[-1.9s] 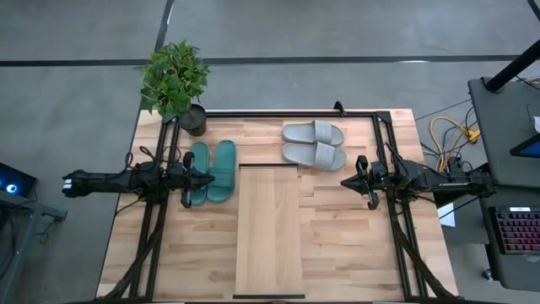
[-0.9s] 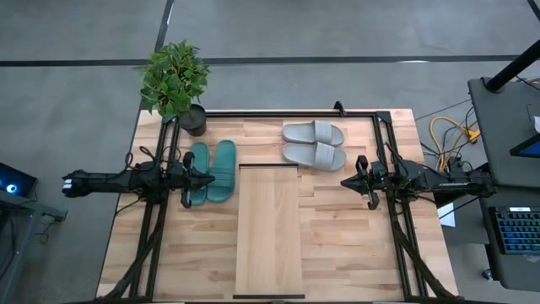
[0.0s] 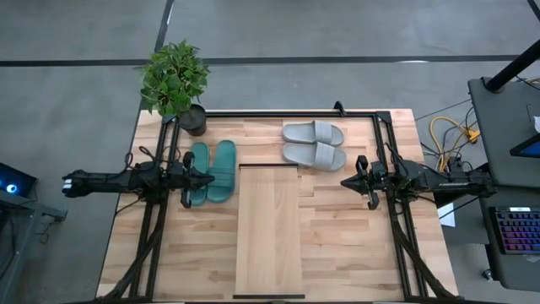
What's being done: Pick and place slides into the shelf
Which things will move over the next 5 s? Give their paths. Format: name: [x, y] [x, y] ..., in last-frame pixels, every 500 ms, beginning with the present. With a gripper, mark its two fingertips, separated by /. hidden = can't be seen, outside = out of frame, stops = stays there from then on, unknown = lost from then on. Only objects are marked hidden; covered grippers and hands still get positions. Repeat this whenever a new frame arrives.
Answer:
robot's left gripper: [215, 180]/[215, 180] [215, 178]/[215, 178] [203, 166]/[203, 166] [212, 163]/[213, 167] [222, 159]/[223, 171] [222, 155]/[224, 167] [220, 150]/[223, 162] stops
robot's right gripper: [340, 183]/[340, 183] [340, 183]/[340, 183] [351, 161]/[351, 161] [360, 153]/[360, 152] [319, 155]/[323, 141] [326, 128]/[336, 117] [333, 123]/[340, 119] [334, 128]/[342, 127] [326, 134]/[334, 133] [318, 134]/[325, 134] [318, 134]/[324, 133]

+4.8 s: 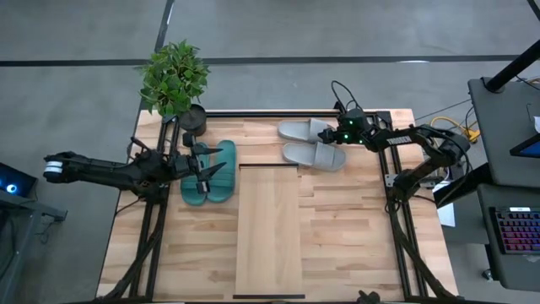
gray slide sandal: [308, 132] [308, 131] [310, 128] [316, 118] [324, 110] [326, 114] [317, 127] [305, 144] [288, 163] [282, 175] [284, 182]
robot's right gripper: [318, 134]/[324, 133] [321, 133]/[322, 133] [322, 130]/[322, 130] [326, 118]/[326, 118] [340, 112]/[340, 112] [344, 122]/[344, 122] [341, 134]/[341, 134] [328, 153]/[328, 153] [311, 170]/[311, 170] [295, 187]/[295, 187] [293, 197]/[293, 197]

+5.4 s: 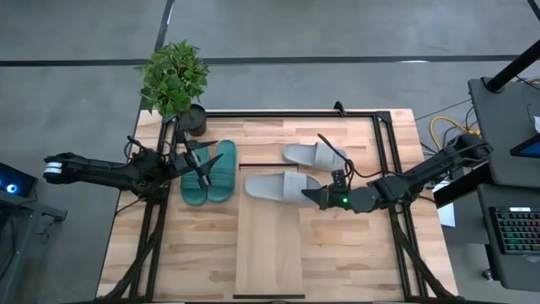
robot's right gripper: [302, 190]/[302, 190] [302, 184]/[302, 184] [301, 182]/[301, 182] [301, 183]/[302, 183] [302, 184]/[305, 182] [312, 181]/[315, 178] [330, 171]/[334, 167] [340, 166]/[344, 162] [343, 168]/[347, 167] [342, 166]/[346, 166] [341, 163]/[345, 164]

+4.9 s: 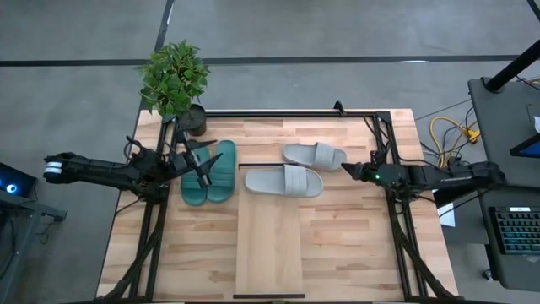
gray slide sandal: [315, 156] [315, 156] [315, 156] [315, 156] [315, 156] [315, 156] [315, 156] [321, 152] [329, 137] [333, 126] [333, 117]
robot's right gripper: [341, 164]/[346, 164] [339, 163]/[343, 162] [337, 162]/[342, 162] [333, 158]/[339, 158] [328, 159]/[334, 160] [322, 157]/[327, 158] [322, 158]/[323, 158] [328, 153]/[328, 153] [336, 138]/[336, 138] [339, 131]/[339, 131] [341, 120]/[341, 120]

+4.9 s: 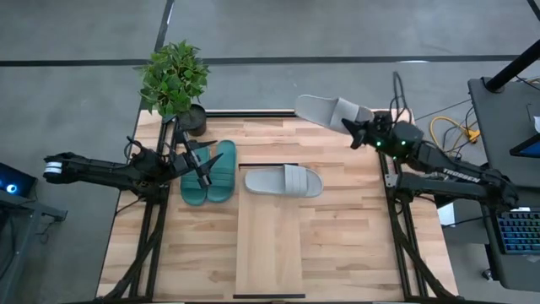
gray slide sandal: [334, 115] [328, 123] [324, 141] [320, 174] [309, 206] [299, 217] [294, 216] [290, 215] [287, 213] stops
robot's right gripper: [342, 120]/[342, 120] [343, 121]/[343, 121] [337, 145]/[337, 145] [337, 179]/[337, 179] [321, 216]/[321, 216] [308, 228]/[308, 228] [302, 224]/[302, 224] [298, 219]/[298, 219] [296, 215]/[296, 214] stops

